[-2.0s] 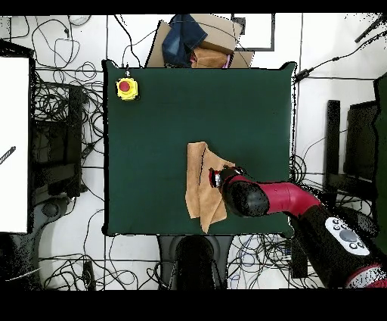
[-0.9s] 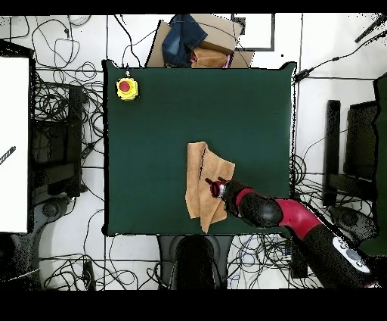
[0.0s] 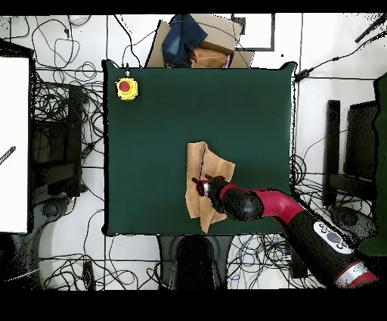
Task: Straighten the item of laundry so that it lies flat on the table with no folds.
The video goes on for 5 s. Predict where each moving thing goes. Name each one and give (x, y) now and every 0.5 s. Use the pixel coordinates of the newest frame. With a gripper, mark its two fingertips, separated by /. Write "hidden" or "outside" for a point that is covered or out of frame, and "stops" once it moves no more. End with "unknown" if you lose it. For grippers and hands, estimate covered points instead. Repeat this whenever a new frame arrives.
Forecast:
gripper: (196, 178)/(205, 175) (202, 172)/(212, 169) (207, 168)/(216, 166) (215, 163)/(224, 162) (217, 161)/(225, 159) (223, 161)/(232, 159) (237, 162)/(246, 160) (227, 171)/(236, 168) (218, 177)/(226, 174) (211, 178)/(220, 175) (214, 178)/(222, 176)

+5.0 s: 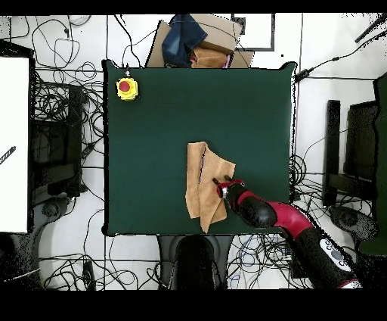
gripper: (216, 178)/(224, 176) (222, 178)/(231, 175) (221, 179)/(230, 176) (218, 178)/(226, 176) (218, 180)/(227, 177) (223, 181)/(231, 178) (227, 181)/(236, 178) (222, 181)/(230, 178) (219, 181)/(227, 178) stops

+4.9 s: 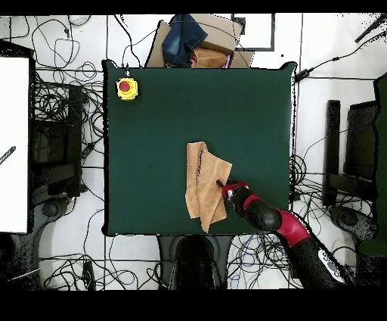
tan towel: (206, 185) (206, 185) (206, 185) (206, 185) (205, 185) (205, 184) (205, 184) (206, 183) (208, 182) (211, 180) (218, 177)
gripper: (219, 180)/(227, 178) (219, 178)/(227, 176) (219, 176)/(226, 175) (215, 174)/(222, 172) (209, 172)/(217, 170) (209, 171)/(217, 167) (218, 166)/(218, 166) (223, 167)/(223, 167) (229, 164)/(229, 164) (230, 157)/(230, 157) (236, 148)/(236, 148)

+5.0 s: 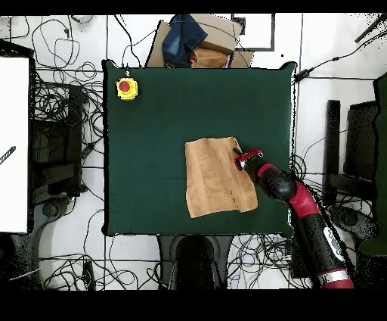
tan towel: (219, 176) (224, 174) (228, 171) (230, 171) (231, 171) (231, 171) (232, 171) stops
gripper: (237, 147)/(237, 147) (248, 142)/(248, 142) (256, 141)/(256, 141) (260, 143)/(260, 143) (264, 145)/(264, 145) (264, 145)/(264, 145) (266, 145)/(266, 145) (268, 145)/(268, 145) (269, 144)/(269, 144) (267, 145)/(276, 142) (272, 145)/(281, 141)

